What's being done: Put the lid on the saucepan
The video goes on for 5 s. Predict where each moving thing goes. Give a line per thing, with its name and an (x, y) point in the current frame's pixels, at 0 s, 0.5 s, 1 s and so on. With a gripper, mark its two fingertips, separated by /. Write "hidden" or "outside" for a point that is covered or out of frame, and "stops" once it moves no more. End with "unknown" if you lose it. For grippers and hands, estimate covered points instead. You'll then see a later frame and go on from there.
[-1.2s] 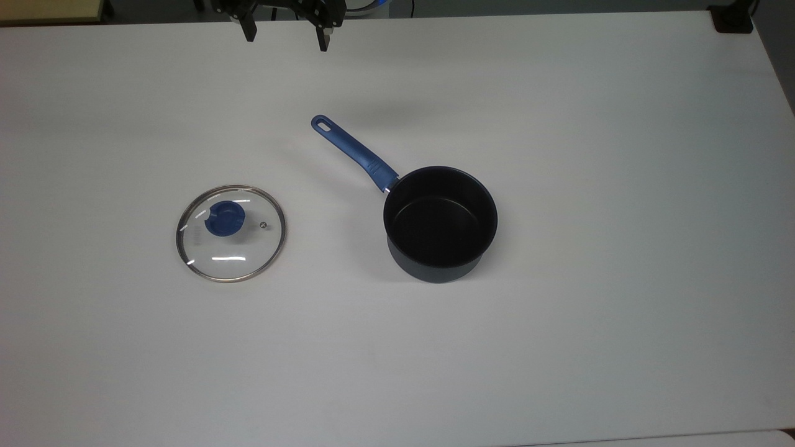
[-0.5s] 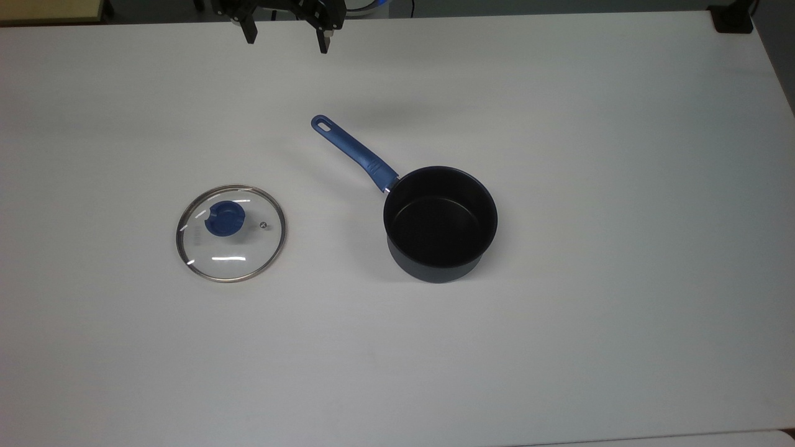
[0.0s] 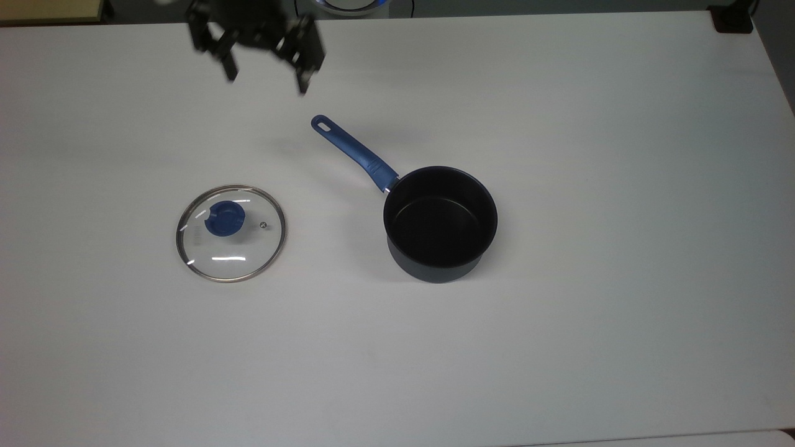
glass lid with blue knob: (231, 232) (231, 232) (231, 232) (230, 232) (226, 229) (234, 208) (302, 197) (397, 201) (424, 206) (442, 217) (442, 219)
black two-finger gripper: (231, 79)/(303, 93) (179, 166)/(241, 185) (186, 205)/(244, 223) (194, 217)/(245, 230) (199, 217)/(237, 227) (204, 195)/(244, 206) (274, 183)/(318, 190) (376, 189)/(422, 191) (404, 197)/(452, 194) (421, 205)/(475, 204) (411, 206)/(480, 206)

